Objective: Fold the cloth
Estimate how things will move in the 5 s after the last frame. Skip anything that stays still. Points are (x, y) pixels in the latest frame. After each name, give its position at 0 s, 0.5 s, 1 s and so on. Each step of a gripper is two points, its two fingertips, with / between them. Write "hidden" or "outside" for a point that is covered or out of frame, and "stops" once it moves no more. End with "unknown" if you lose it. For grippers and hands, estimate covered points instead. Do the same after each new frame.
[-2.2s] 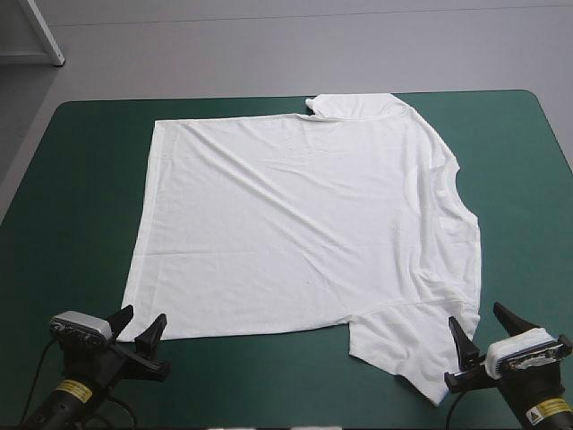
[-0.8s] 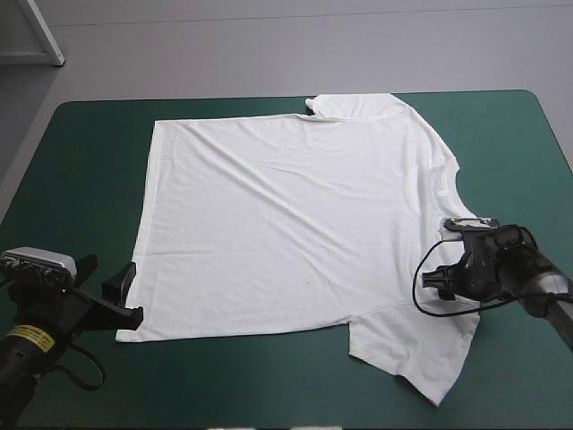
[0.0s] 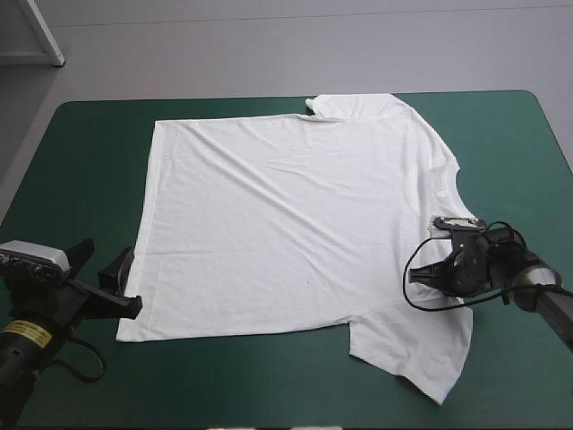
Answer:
white T-shirt: (313, 228) (329, 235) (377, 232) (396, 227) (414, 221) stops
left gripper: (90, 239)/(131, 247) (92, 238)/(132, 246) (105, 244)/(142, 253) (112, 251)/(148, 262) (118, 258)/(153, 270) (118, 255)/(153, 267) (121, 241)/(157, 252) (150, 205)/(180, 214) (179, 178)/(203, 185) (203, 178)/(221, 182) (227, 178)/(239, 179)
right gripper: (448, 290)/(453, 290) (476, 291)/(481, 291) (550, 251)/(555, 251) outside outside outside (492, 194)/(500, 164) (459, 274)/(461, 239) (425, 341)/(424, 310) (397, 362)/(401, 352) (370, 382)/(378, 395)

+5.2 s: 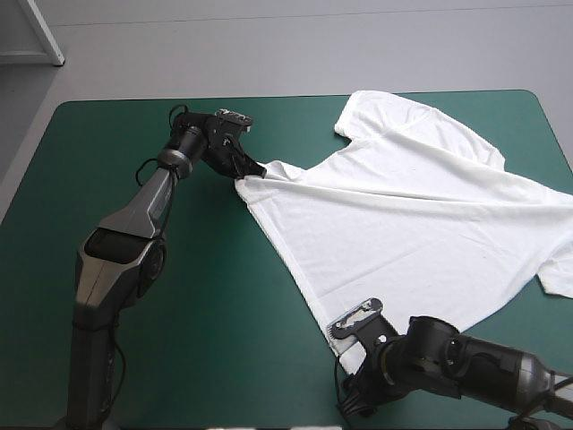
white T-shirt: (414, 221) (414, 221) (411, 220) (402, 203) (357, 167) (311, 131) (288, 125) (290, 152) (289, 121) (292, 57) (300, 103)
left gripper: (237, 177)/(246, 178) (237, 181)/(243, 182) (234, 180)/(239, 181) (224, 137)/(229, 138) outside outside outside outside outside outside outside
right gripper: (358, 391)/(369, 413) (352, 385)/(358, 395) (350, 372)/(354, 377) (377, 311)/(381, 314) outside outside outside outside outside outside outside

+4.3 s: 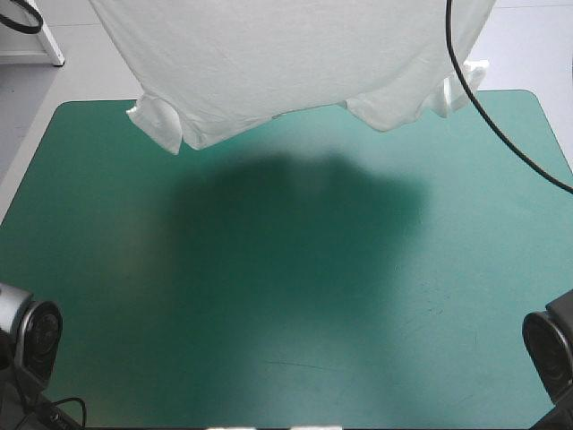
white T-shirt: (288, 40) (297, 86) (306, 131) (307, 180) (308, 232) (311, 257) stops
left gripper: outside outside (164, 159)/(169, 160) (154, 236)/(160, 237) (140, 339)/(145, 340) (146, 372)/(153, 373) (151, 331)/(167, 330) (163, 282)/(184, 280) (185, 229)/(203, 229) (192, 221)/(203, 221) (194, 219)/(200, 220)
right gripper: outside outside (426, 169)/(432, 169) (439, 243)/(444, 243) (455, 351)/(461, 351) (456, 395)/(460, 390) (455, 377)/(452, 355) (454, 362)/(446, 327) (453, 353)/(445, 318) (439, 307)/(433, 276) (420, 246)/(424, 229)

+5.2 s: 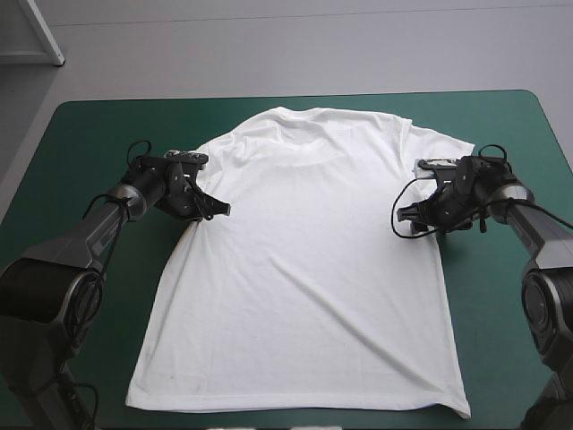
white T-shirt: (309, 261) (300, 252) (289, 199) (288, 144) (280, 92) (280, 104) (297, 157) (297, 200) (294, 247) (294, 252) (294, 254)
left gripper: (194, 219)/(200, 220) (183, 198)/(188, 199) (149, 123)/(155, 124) (130, 63)/(135, 64) (121, 24)/(126, 25) (147, 70)/(153, 71) (183, 152)/(189, 152) (165, 256)/(170, 256) (151, 312)/(156, 312) (152, 307)/(170, 308) (149, 293)/(170, 292)
right gripper: (417, 231)/(430, 225) (428, 195)/(434, 194) (447, 128)/(452, 128) (454, 67)/(460, 67) (443, 20)/(449, 20) (424, 63)/(430, 63) (414, 157)/(419, 157) (432, 228)/(438, 228) (438, 304)/(443, 304) (419, 279)/(433, 276) (410, 262)/(427, 258)

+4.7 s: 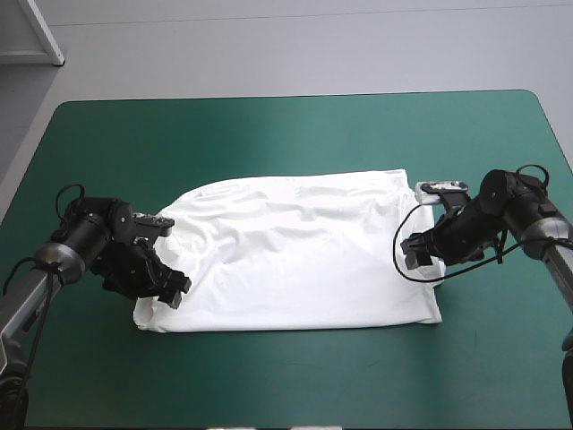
left gripper: (152, 304)/(176, 305) (147, 285)/(166, 283) (141, 266)/(155, 261) (135, 248)/(144, 242) (126, 233)/(132, 230) (167, 243)/(175, 241) (205, 252)/(217, 250) (180, 237)/(201, 233) (141, 282)/(163, 275) (150, 315)/(171, 309) (156, 329)/(174, 325)
right gripper: (411, 266)/(428, 262) (410, 259)/(427, 255) (408, 252)/(426, 248) (407, 247)/(425, 243) (405, 246)/(424, 243) (409, 247)/(428, 244) (414, 251)/(432, 247) (417, 274)/(435, 271) (427, 300)/(447, 302) (430, 312)/(449, 313) (425, 317)/(442, 318)

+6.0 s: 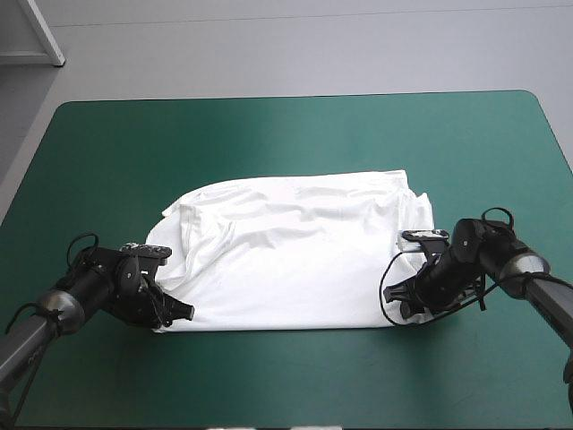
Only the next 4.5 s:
white T-shirt: (295, 254) (295, 240) (287, 207) stops
left gripper: (161, 323)/(167, 323) (169, 274)/(174, 274) (160, 197)/(165, 197) (170, 197)/(175, 196) (169, 182)/(183, 182) (192, 177)/(211, 178) (252, 201)/(262, 203) (271, 212)/(277, 212) stops
right gripper: (406, 315)/(411, 314) (411, 281)/(416, 281) (393, 178)/(398, 178) (389, 178)/(397, 177) (388, 166)/(392, 153) (394, 169)/(393, 143) (408, 196)/(408, 170) (414, 195)/(417, 171) (395, 198)/(401, 177) (396, 202)/(399, 196)

